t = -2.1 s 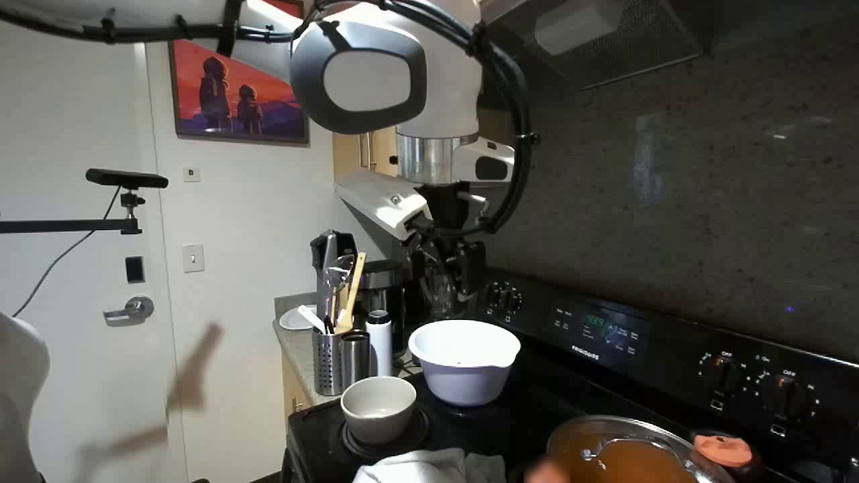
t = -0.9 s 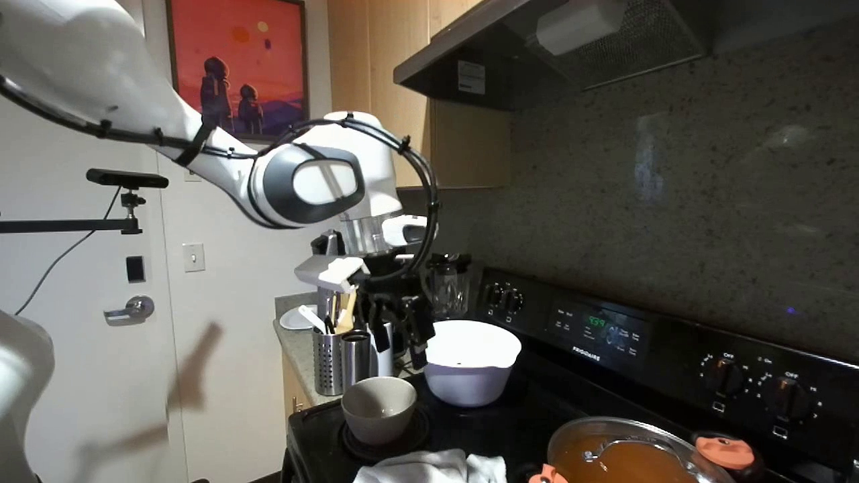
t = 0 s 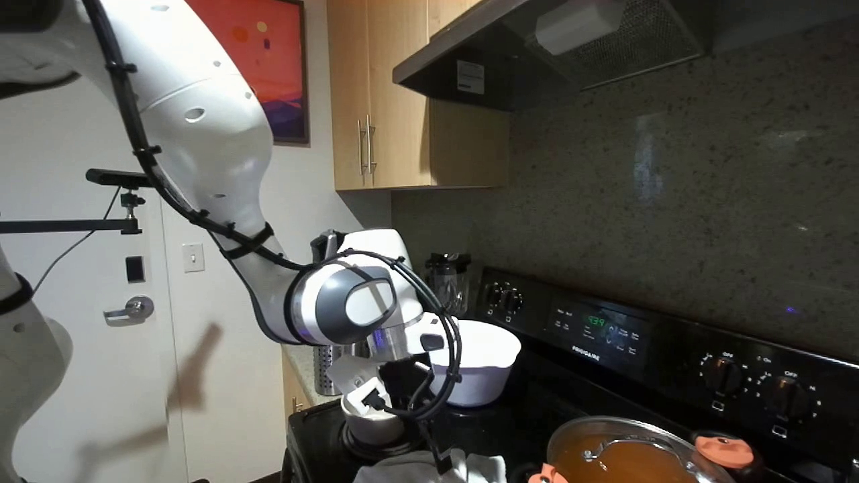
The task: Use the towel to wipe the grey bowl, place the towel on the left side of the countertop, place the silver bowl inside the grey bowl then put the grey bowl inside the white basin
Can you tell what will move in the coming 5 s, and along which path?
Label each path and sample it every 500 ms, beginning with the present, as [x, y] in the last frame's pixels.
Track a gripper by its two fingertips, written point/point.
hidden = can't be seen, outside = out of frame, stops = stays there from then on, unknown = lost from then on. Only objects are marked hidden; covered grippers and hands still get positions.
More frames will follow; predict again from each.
white towel: [429, 471] [429, 471] [429, 471] [431, 470] [426, 443] [396, 406] [376, 406] [382, 423] [383, 429] stops
gripper: [446, 465]/[417, 439] outside/[419, 462] outside/[423, 478] [438, 482]/[437, 481] [442, 408]/[440, 406] [361, 314]/[359, 314] [354, 317]/[352, 317] [368, 356]/[366, 356] [371, 386]/[369, 385] [373, 401]/[371, 401] [383, 392]/[382, 392]

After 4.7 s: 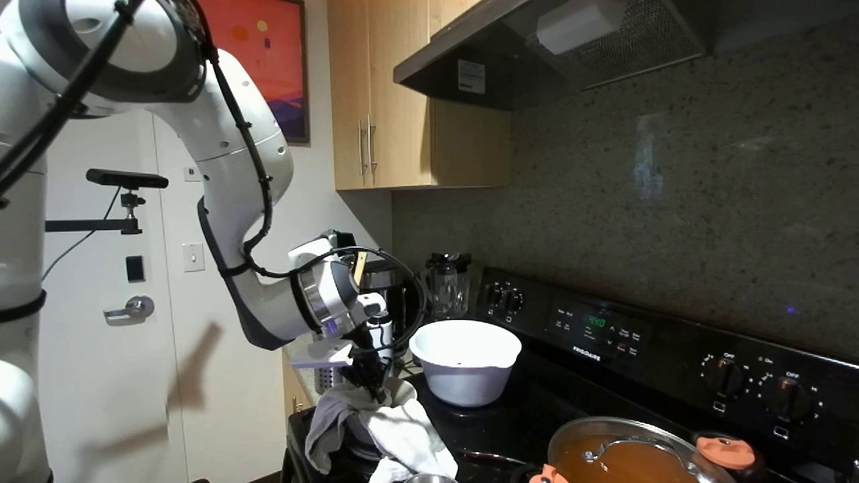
white towel: [383, 431] [383, 431] [383, 431] [383, 430] [384, 429] [384, 429] [389, 429] [387, 429] [384, 431] [383, 428] [388, 377]
gripper: [381, 398]/[379, 398] [377, 394]/[375, 394] [370, 406]/[368, 406] [390, 398]/[389, 398] [390, 392]/[388, 392] [383, 397]/[382, 397] [404, 401]/[403, 401] [397, 391]/[395, 391] [371, 400]/[370, 400] [377, 384]/[376, 383] [374, 291]/[373, 291]

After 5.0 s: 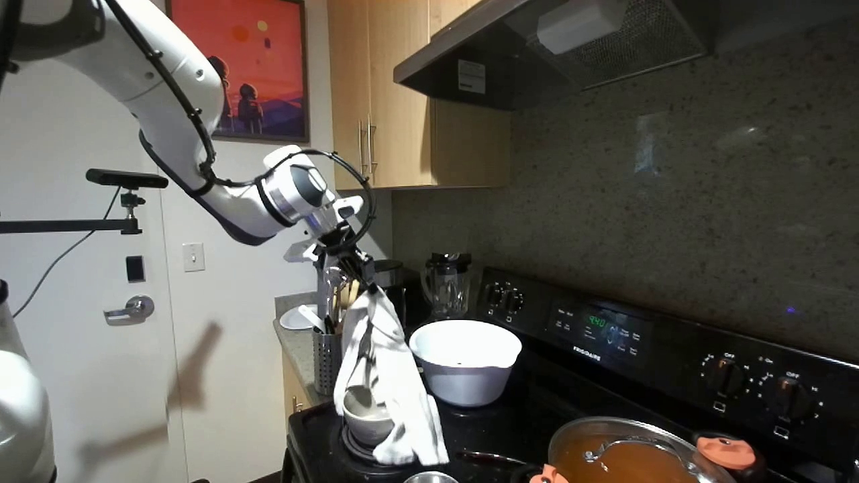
white towel: [388, 377] [368, 286] [365, 311] [370, 328] [370, 329] [370, 329] [370, 329] [370, 329] hidden hidden hidden
gripper: [374, 291]/[373, 291] [365, 216]/[363, 216] [361, 247]/[359, 247] [367, 271]/[359, 270] [398, 261]/[380, 260] [462, 279]/[442, 281] [465, 336]/[444, 333] [448, 406]/[428, 394] [426, 465]/[407, 442] outside/[385, 466] outside/[382, 482]

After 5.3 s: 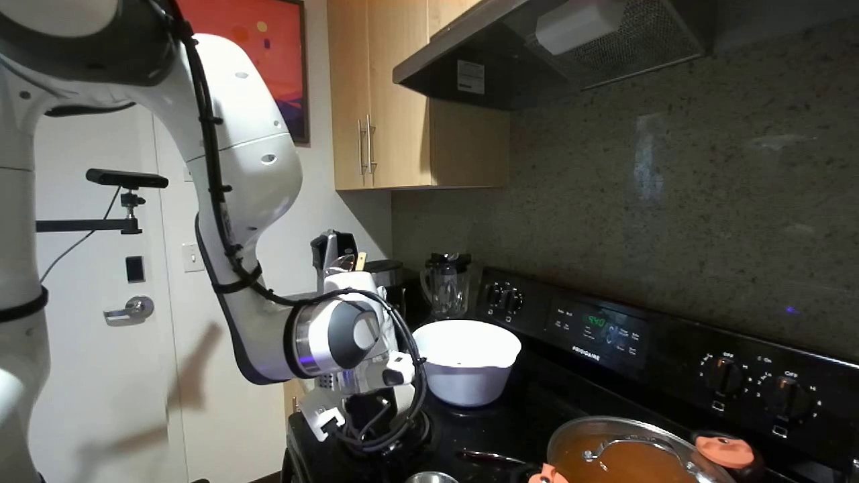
silver bowl: [431, 480] [431, 480] [431, 480] [430, 480] [422, 465] [403, 381] [373, 354] [378, 378] [376, 400] [374, 406] [373, 407]
gripper: outside outside/[387, 467] outside outside [411, 466]/[408, 464] [390, 366]/[388, 365] [359, 348]/[357, 348] [366, 374]/[364, 374] [360, 401]/[358, 401] [365, 403]/[360, 402] [385, 402]/[364, 397]

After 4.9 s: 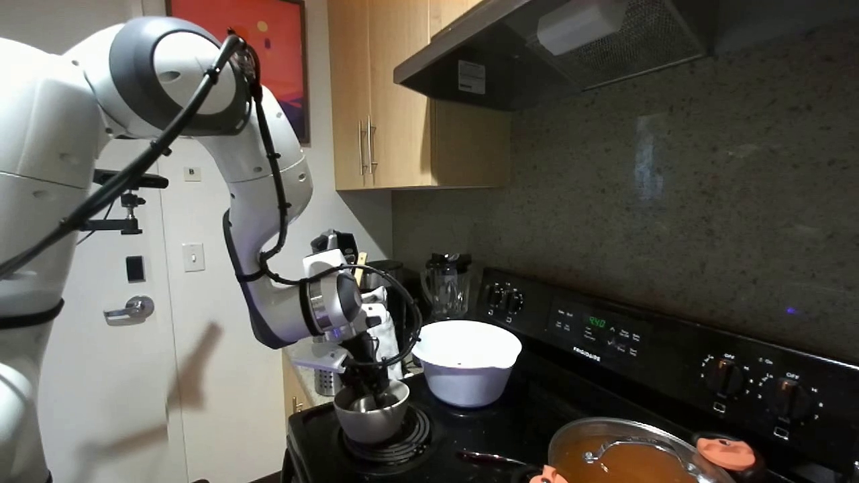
grey bowl: [372, 409] [372, 409] [373, 408] [373, 408] [373, 408] [373, 408] [373, 408] [371, 414] [372, 416] [384, 403] [397, 374]
silver bowl: [373, 407] [373, 407] [373, 407] [373, 408] [373, 408] [373, 406] [374, 402] [374, 405] [372, 415] [384, 403] [397, 374]
gripper: [380, 402]/[363, 399] [392, 396]/[364, 389] [393, 382]/[366, 375] [380, 367]/[355, 361] [361, 373]/[336, 368] [353, 390]/[325, 389] [349, 412]/[328, 412] [349, 412]/[344, 412] [351, 411]/[348, 411] [363, 400]/[360, 400] [382, 368]/[379, 368]

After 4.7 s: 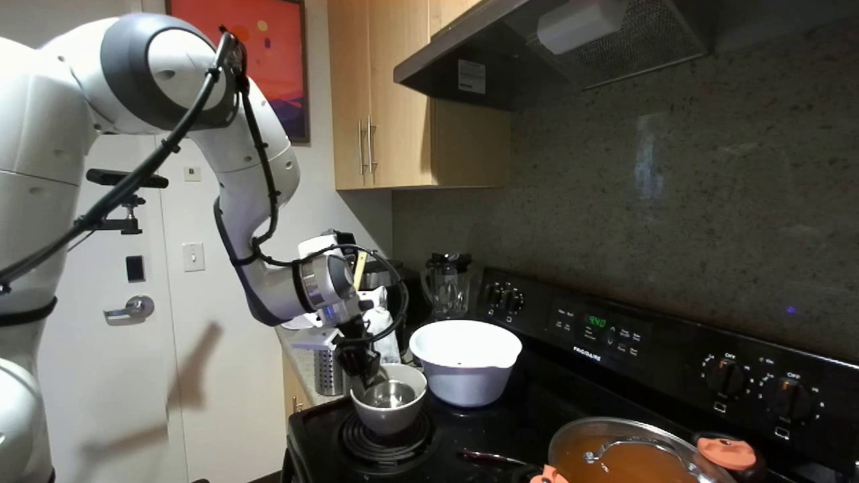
grey bowl: [389, 398] [400, 361] [417, 319] [437, 300] [454, 310] [461, 327] [463, 344] [466, 361] stops
silver bowl: [389, 398] [401, 362] [419, 320] [438, 302] [455, 314] [461, 331] [463, 348] [466, 364] stops
gripper: [370, 391]/[367, 391] [386, 357]/[383, 357] [401, 318]/[399, 318] [421, 299]/[418, 299] [438, 309]/[435, 309] [446, 331]/[443, 331] [446, 349]/[443, 349] [450, 353]/[445, 353] [460, 339]/[440, 338] [458, 297]/[433, 297] [453, 278]/[427, 279]

